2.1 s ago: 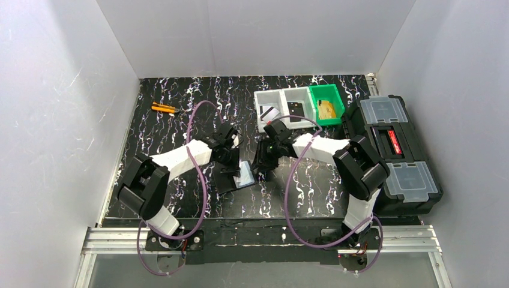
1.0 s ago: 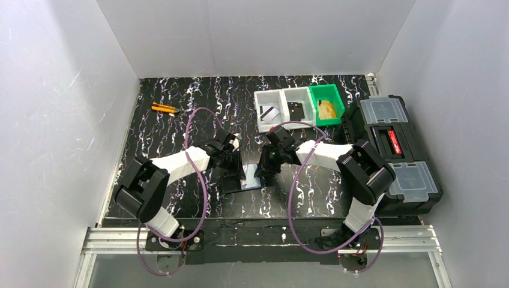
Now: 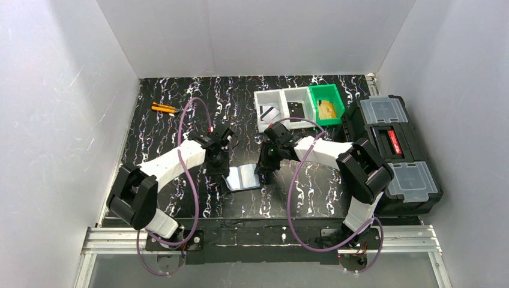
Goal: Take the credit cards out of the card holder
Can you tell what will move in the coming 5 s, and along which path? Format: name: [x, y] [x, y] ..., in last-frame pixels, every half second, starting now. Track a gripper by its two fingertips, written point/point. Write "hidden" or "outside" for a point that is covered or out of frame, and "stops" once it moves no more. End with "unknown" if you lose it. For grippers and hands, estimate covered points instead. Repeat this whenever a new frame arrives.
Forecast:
left gripper: [223, 177]/[228, 176] [232, 170]/[237, 170] [231, 179]/[236, 178] [231, 180]/[236, 178] [229, 178]/[234, 176] [222, 172]/[227, 170] [210, 166]/[217, 163] [220, 165]/[227, 162] [228, 168]/[235, 166] [233, 174]/[238, 172] [237, 180]/[242, 178]
right gripper: [256, 172]/[261, 174] [255, 172]/[260, 174] [254, 175]/[259, 176] [247, 176]/[252, 176] [243, 173]/[248, 173] [235, 170]/[242, 172] [224, 173]/[232, 176] [236, 161]/[249, 165] [245, 162]/[257, 165] [250, 168]/[259, 170] [255, 175]/[261, 176]

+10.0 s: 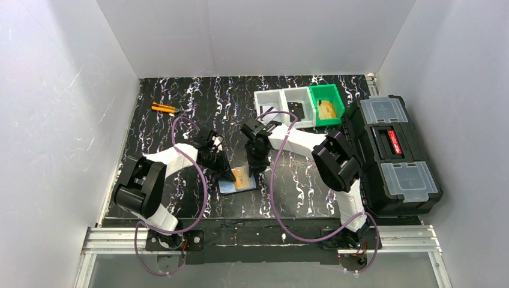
orange credit card: [242, 178] [242, 178] [242, 178] [234, 179] [230, 179] [226, 178] [232, 158] [242, 140] [247, 133] [256, 133] [291, 119]
left gripper: [233, 182]/[236, 181] [235, 182]/[238, 181] [235, 182]/[238, 181] [227, 181]/[229, 180] [222, 181]/[225, 180] [220, 178]/[223, 177] [226, 159]/[228, 157] [235, 142]/[237, 141] [239, 136]/[241, 135] [240, 136]/[236, 130] [237, 142]/[219, 116]
right gripper: [251, 174]/[256, 175] [251, 174]/[256, 175] [251, 174]/[256, 175] [251, 174]/[256, 175] [251, 174]/[256, 175] [249, 175]/[256, 175] [252, 152]/[265, 156] [253, 140]/[264, 150] [249, 134]/[254, 139] [255, 135]/[257, 137] [287, 120]/[291, 122]

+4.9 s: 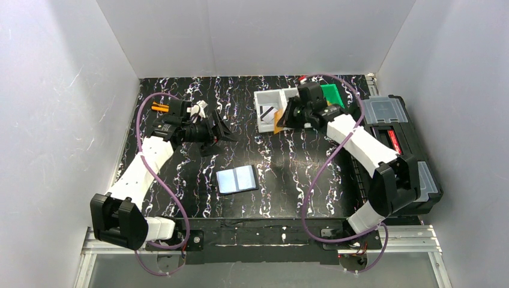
black card holder with clear sleeves: [238, 180] [238, 180] [238, 180] [238, 180] [238, 180] [238, 180] [238, 180] [249, 180] [255, 181] stops
orange credit card: [280, 122] [326, 112] [327, 110] [327, 110] hidden hidden [327, 110] stops
left gripper: [237, 141]/[219, 115] [236, 144]/[219, 118] [236, 146]/[220, 119] [235, 149]/[222, 124] [228, 164]/[240, 154] [230, 176]/[251, 175] [232, 178]/[251, 178] [245, 178]/[254, 179] [252, 178]/[256, 178] stops
right gripper: [278, 124]/[282, 126] [318, 105]/[323, 106] [319, 97]/[324, 99] [313, 98]/[323, 100] [303, 112]/[316, 115] [301, 129]/[316, 133] [300, 133]/[315, 139] [299, 139]/[315, 145] [286, 152]/[301, 159] [268, 167]/[280, 175] [266, 169]/[277, 176]

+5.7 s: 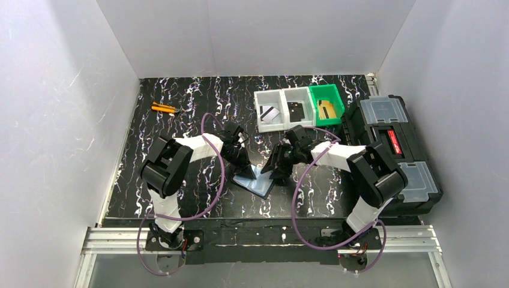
left gripper: [252, 178]/[256, 178] [252, 179]/[256, 178] [245, 178]/[249, 177] [235, 177]/[240, 175] [231, 169]/[238, 167] [225, 168]/[233, 166] [234, 157]/[242, 156] [247, 164]/[254, 164] [255, 171]/[263, 172] [256, 173]/[268, 176] [255, 174]/[270, 178]
right gripper: [262, 172]/[272, 178] [262, 176]/[269, 178] [262, 172]/[267, 172] [262, 170]/[267, 169] [252, 162]/[260, 166] [244, 164]/[253, 168] [257, 152]/[267, 156] [268, 165]/[276, 168] [274, 174]/[280, 176] [278, 172]/[283, 175] [281, 167]/[287, 171]

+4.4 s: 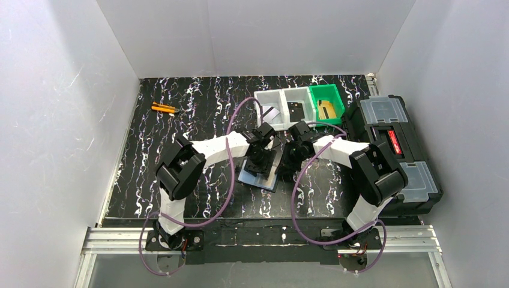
left gripper: [256, 173]/[267, 175] [255, 173]/[270, 177] [255, 174]/[272, 179] [256, 175]/[274, 180] [258, 175]/[272, 180] [260, 176]/[266, 177] [259, 175]/[263, 176] [254, 177]/[259, 176] [243, 171]/[249, 169] [235, 166]/[242, 164] [233, 165]/[240, 163]
right gripper: [277, 173]/[282, 176] [281, 167]/[286, 171] [283, 167]/[289, 171] [286, 166]/[293, 172] [286, 166]/[293, 172] [280, 166]/[286, 170] [270, 167]/[277, 169] [265, 168]/[271, 169] [260, 166]/[265, 168] [251, 163]/[258, 165] [247, 160]/[254, 165]

